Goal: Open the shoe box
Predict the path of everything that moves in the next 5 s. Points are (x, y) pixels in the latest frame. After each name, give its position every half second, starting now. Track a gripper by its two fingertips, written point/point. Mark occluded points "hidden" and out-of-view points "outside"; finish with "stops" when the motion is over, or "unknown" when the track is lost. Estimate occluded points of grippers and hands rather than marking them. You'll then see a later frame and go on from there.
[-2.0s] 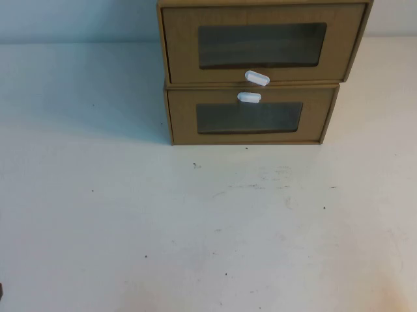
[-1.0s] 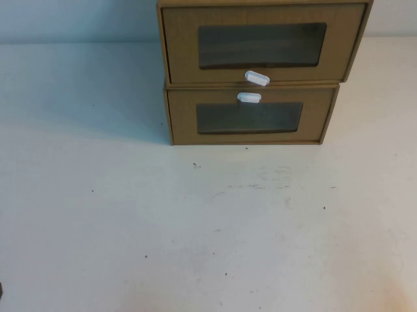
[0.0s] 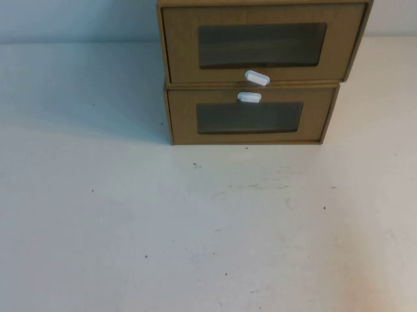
brown cardboard shoe box drawer with window and white handle: (263, 44) (263, 44) (263, 44) (263, 44) (263, 48) (265, 55) (264, 47) (264, 53) stops
right gripper: outside outside outside (345, 78)/(351, 120) (333, 72)/(332, 109) (314, 63)/(301, 92) (277, 87)/(260, 113) (264, 84)/(253, 111) (261, 83)/(253, 105) (260, 78)/(254, 98) (255, 78)/(254, 95)

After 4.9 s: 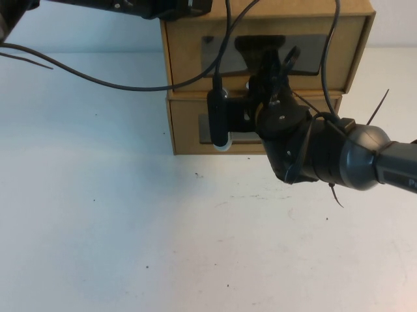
brown cardboard shoe box drawer with window and white handle: (265, 55) (265, 55) (270, 73) (276, 90) (279, 103) stops
left gripper: (212, 3)/(210, 11) (223, 2)/(221, 10) (226, 1)/(224, 9) (230, 1)/(228, 8) (232, 1)/(230, 7) (233, 1)/(231, 7) (233, 1)/(231, 7) outside outside outside outside
right gripper: (255, 78)/(254, 96) (255, 79)/(254, 92) (260, 117)/(257, 130) (264, 154)/(260, 167) (266, 178)/(261, 196) (267, 166)/(260, 201) (242, 168)/(235, 231) (338, 144)/(331, 155) (285, 153)/(279, 164) (382, 136)/(375, 146) (392, 140)/(384, 150)

